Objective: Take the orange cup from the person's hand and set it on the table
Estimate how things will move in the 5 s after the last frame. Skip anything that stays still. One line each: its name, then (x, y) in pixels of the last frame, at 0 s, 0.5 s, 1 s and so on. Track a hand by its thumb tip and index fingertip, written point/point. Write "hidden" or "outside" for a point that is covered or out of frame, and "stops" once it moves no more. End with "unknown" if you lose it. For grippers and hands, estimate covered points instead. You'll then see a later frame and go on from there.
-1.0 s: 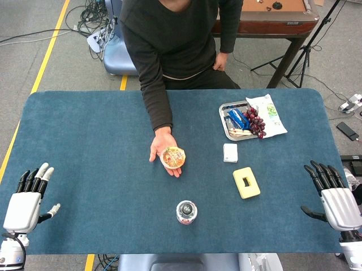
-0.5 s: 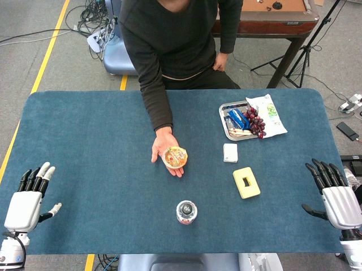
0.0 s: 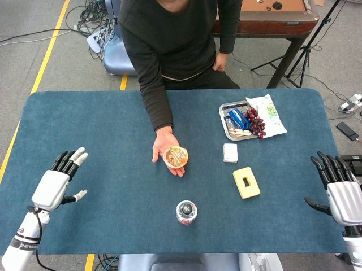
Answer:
orange cup with printed lid: (175, 157) (175, 157) (177, 157) (178, 156) (179, 156) (177, 156) (160, 156) (139, 163) (134, 165) (131, 165) (130, 165)
left robot hand: (87, 191)/(87, 154) (131, 180)/(148, 147) (161, 177)/(186, 148) (171, 171)/(197, 146) (172, 170)/(196, 147) (171, 169)/(191, 149) (155, 167)/(172, 149) (135, 174)/(151, 155) (130, 175)/(146, 155) (123, 171)/(141, 144) (99, 173)/(107, 139)
right robot hand: (305, 198)/(311, 157) (306, 198)/(312, 156) (305, 199)/(311, 158) (307, 201)/(312, 160) (311, 202)/(318, 161) (311, 202)/(318, 161) (308, 202)/(313, 161) (306, 202)/(310, 161) (308, 203)/(314, 162) (307, 202)/(313, 161) (304, 202)/(309, 161)
human hand on the left: (154, 162)/(175, 175) (160, 161)/(175, 174) stops

